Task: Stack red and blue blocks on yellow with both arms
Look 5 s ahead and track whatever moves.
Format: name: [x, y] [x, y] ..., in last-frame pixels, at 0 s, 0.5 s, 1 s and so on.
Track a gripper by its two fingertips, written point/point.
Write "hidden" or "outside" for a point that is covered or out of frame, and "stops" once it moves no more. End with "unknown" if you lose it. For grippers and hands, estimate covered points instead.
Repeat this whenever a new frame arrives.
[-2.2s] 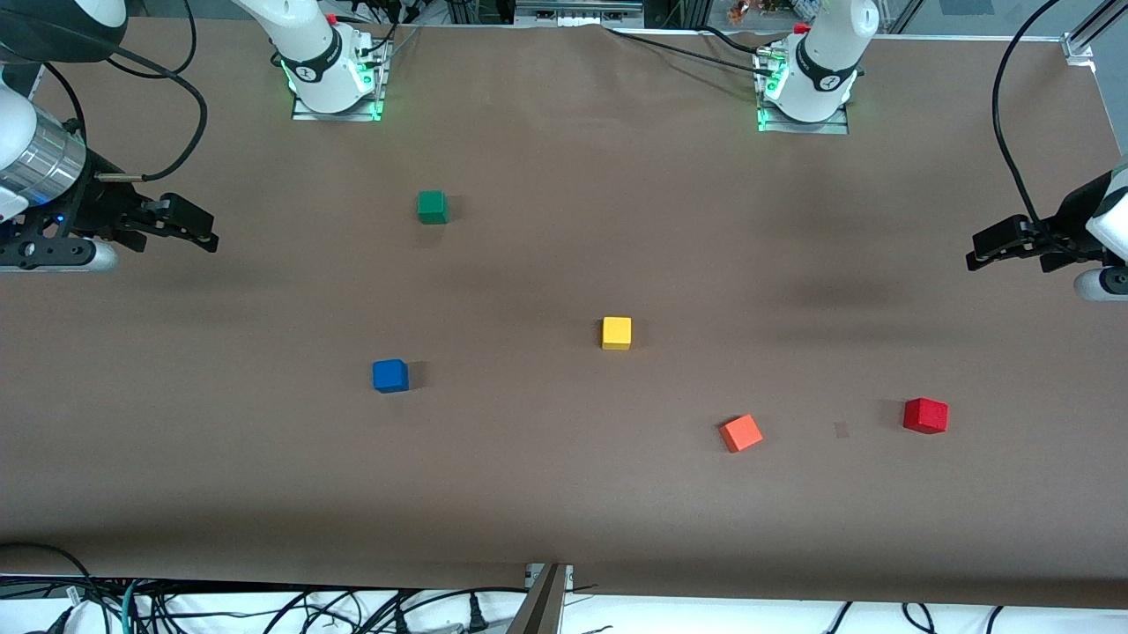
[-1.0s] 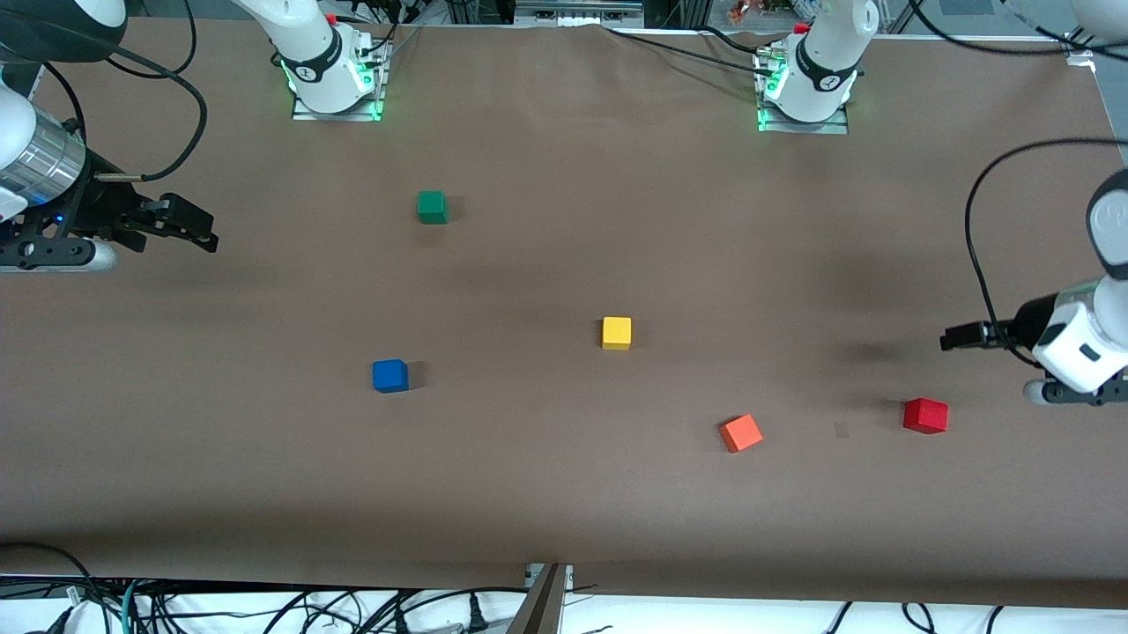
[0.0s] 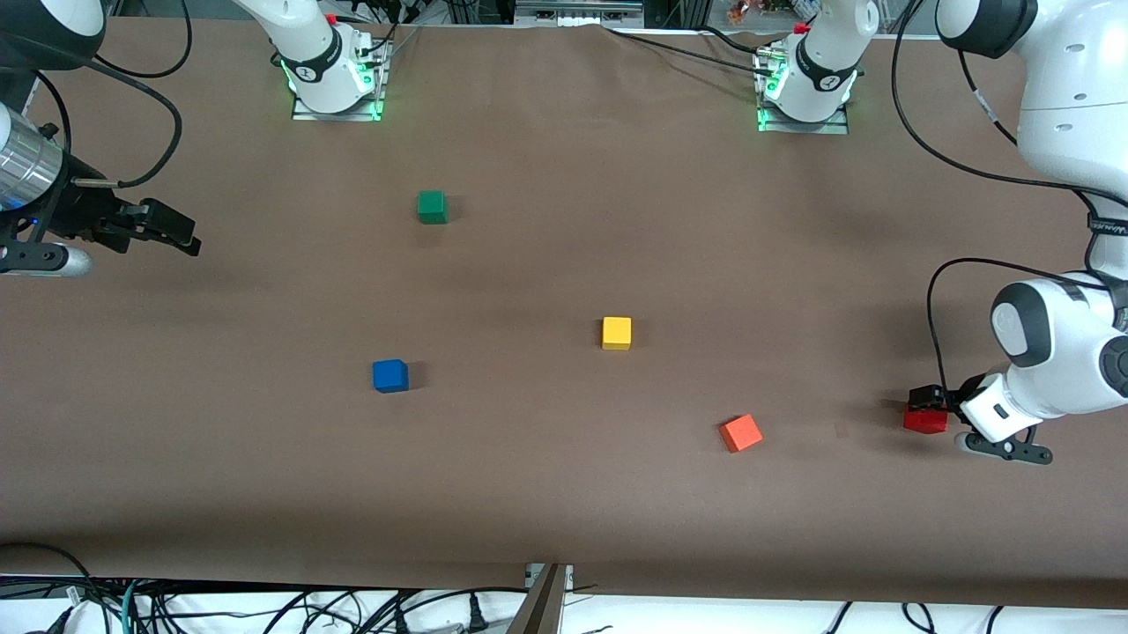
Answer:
red block: [925, 416] [925, 416] [918, 430] [809, 412] [700, 369] [640, 333] [625, 325] stops
blue block: [389, 375] [389, 375] [389, 375] [389, 375] [389, 375] [389, 375] [389, 375] [389, 375] [388, 369] [403, 352] [424, 332]
robot's left gripper: [913, 407]/[962, 417] [909, 408]/[952, 417] [913, 422]/[942, 428] [802, 409]/[832, 414] [670, 362]/[701, 365] [630, 325]/[659, 330] [607, 318]/[636, 324] [607, 320]/[635, 326] [606, 319]/[634, 324] [603, 317]/[631, 321] [610, 321]/[658, 325]
robot's right gripper: [130, 247]/[195, 250] [133, 249]/[198, 252] [136, 257]/[201, 260] [163, 270]/[225, 272] [280, 330]/[334, 327] [330, 367]/[378, 363] [352, 377]/[398, 371] [374, 380]/[404, 376] [374, 375]/[401, 371] [362, 354]/[392, 350] [367, 326]/[399, 323]

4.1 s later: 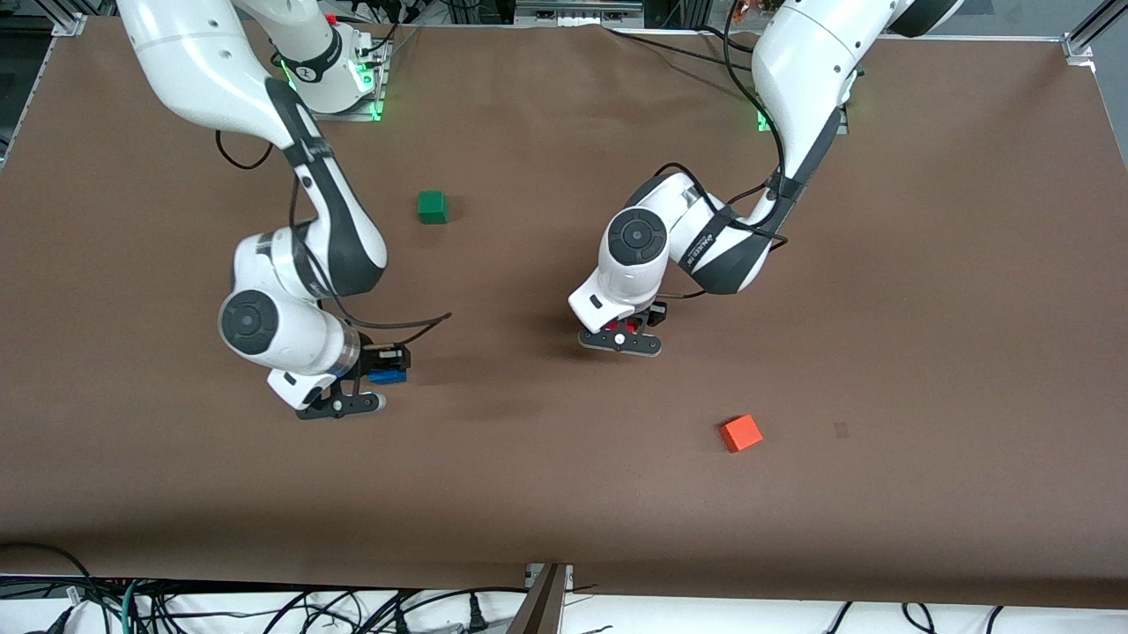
blue block: [388, 366] [409, 346] [430, 327] [491, 306] hidden [622, 308] stops
robot's left gripper: [605, 319]/[633, 323] [603, 317]/[631, 321] [629, 327]/[682, 329] [785, 363]/[851, 359] [917, 335]/[990, 338] [927, 311]/[999, 321] [949, 281]/[1019, 291] [964, 256]/[1031, 262] stops
robot's right gripper: [372, 370]/[400, 367] [355, 342]/[386, 338] [384, 320]/[416, 318] [473, 303]/[506, 307] [580, 302]/[611, 306] [608, 300]/[637, 304] [607, 312]/[637, 314] stops

